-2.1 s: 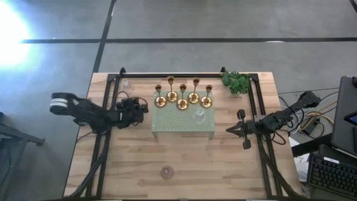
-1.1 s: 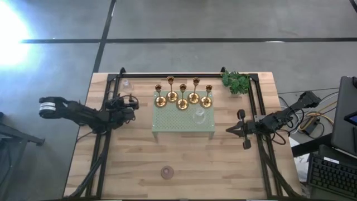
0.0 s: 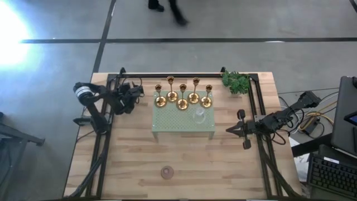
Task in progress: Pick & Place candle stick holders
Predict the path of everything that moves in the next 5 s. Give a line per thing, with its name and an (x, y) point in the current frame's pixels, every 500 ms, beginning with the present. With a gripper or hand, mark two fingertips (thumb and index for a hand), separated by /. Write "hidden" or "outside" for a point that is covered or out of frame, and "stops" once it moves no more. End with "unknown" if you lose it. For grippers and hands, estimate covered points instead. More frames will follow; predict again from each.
clear glass candlestick holder: (129, 85) (130, 84) (132, 82) (134, 80) (136, 78) stops
human hand: outside outside outside outside outside outside outside (133, 190)/(110, 186) (133, 186)/(110, 183) (135, 183)/(113, 180) (130, 183)/(116, 180)
robot's left gripper: (123, 84)/(133, 82) (124, 83)/(127, 82) (132, 80)/(134, 80) (130, 81)/(130, 81) (133, 69)/(136, 69) (130, 63)/(139, 64) (132, 65)/(142, 67) (131, 71)/(141, 72) (131, 73)/(141, 74) (134, 74)/(143, 75) (136, 74)/(140, 75)

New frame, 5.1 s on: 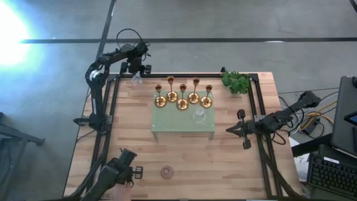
clear glass candlestick holder: (137, 78) (136, 78) (134, 83) (133, 92) (138, 99) (142, 105) (151, 119) (162, 119) (169, 114) stops
human hand: (129, 183)/(116, 180) (129, 188)/(115, 185) (128, 194)/(114, 191) outside outside outside outside outside outside outside outside
robot's left gripper: (136, 74)/(140, 75) (136, 74)/(139, 74) (133, 78)/(137, 79) (131, 87)/(135, 87) (135, 89)/(138, 90) (141, 99)/(144, 101) (152, 112)/(154, 115) (164, 112)/(167, 116) (171, 107)/(174, 111) stops

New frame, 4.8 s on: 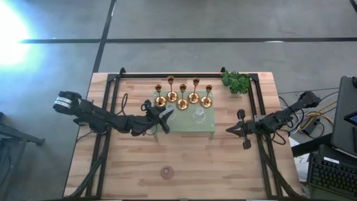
robot's left gripper: (170, 106)/(173, 109) (170, 105)/(174, 110) (171, 105)/(175, 110) (168, 101)/(175, 111) (160, 105)/(166, 115) (153, 137)/(154, 148) (153, 165)/(153, 177) (159, 171)/(161, 183) (164, 165)/(168, 177) (168, 165)/(171, 176) (172, 165)/(174, 173)

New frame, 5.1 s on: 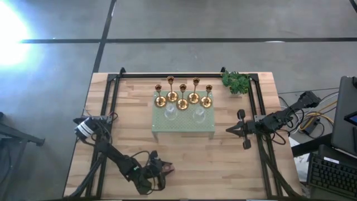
pink glass candlestick holder: (168, 169) (170, 166) (173, 155) (177, 139) (180, 122) (182, 116) (181, 116) (182, 117) stops
robot's left gripper: (172, 165)/(174, 171) (173, 165)/(174, 170) (181, 147)/(183, 152) (185, 123)/(189, 127) (185, 109)/(188, 112) (185, 108)/(188, 111) (185, 110)/(189, 113) (185, 111)/(189, 114) (184, 111)/(189, 115) (183, 110)/(190, 116) (182, 108)/(190, 116)

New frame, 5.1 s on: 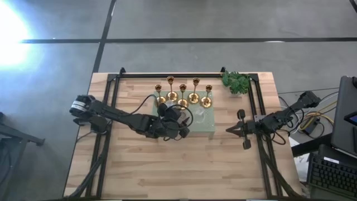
robot's left gripper: (181, 108)/(189, 116) (177, 117)/(185, 126) (172, 124)/(178, 135) (155, 136)/(154, 152) (149, 118)/(147, 131) (136, 112)/(135, 125) (140, 116)/(139, 127) stops

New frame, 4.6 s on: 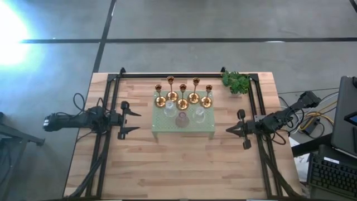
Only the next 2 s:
robot's right gripper: (226, 130)/(226, 130) (228, 131)/(228, 131) (228, 126)/(228, 126) (226, 122)/(226, 122) (224, 123)/(224, 123)

